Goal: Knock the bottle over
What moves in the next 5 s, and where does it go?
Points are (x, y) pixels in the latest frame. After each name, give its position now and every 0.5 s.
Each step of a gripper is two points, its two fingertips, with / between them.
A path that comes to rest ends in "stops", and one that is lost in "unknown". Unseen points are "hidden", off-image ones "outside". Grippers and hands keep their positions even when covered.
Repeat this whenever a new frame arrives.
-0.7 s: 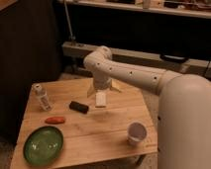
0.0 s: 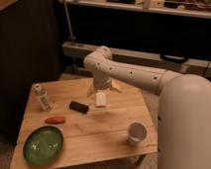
robot's right gripper: (117, 93)/(90, 97) (117, 93)/(90, 97) (117, 93)/(91, 98) (109, 94)/(94, 97) (105, 92)/(97, 93) (104, 91)/(97, 92) (106, 88)/(100, 89) (105, 88)/(99, 89) stops

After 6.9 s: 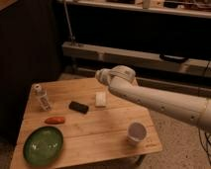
robot's right gripper: (100, 76)/(94, 74) (101, 73)/(93, 70) (97, 76)/(79, 71) (91, 80)/(72, 75) (82, 82)/(68, 79) (76, 80)/(74, 80) (73, 82)/(72, 81) (68, 85)/(66, 85) (62, 86)/(61, 86) (57, 88)/(56, 88) (55, 88)/(52, 87)

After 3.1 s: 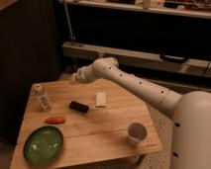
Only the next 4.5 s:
robot's right gripper: (72, 83)/(70, 82) (67, 85)/(65, 85) (61, 86)/(60, 86) (56, 88)/(55, 88) (55, 88)/(54, 88) (54, 88)/(53, 88) (53, 89)/(52, 89) (52, 89)/(51, 89) (51, 90)/(50, 90) (50, 90)/(49, 90)

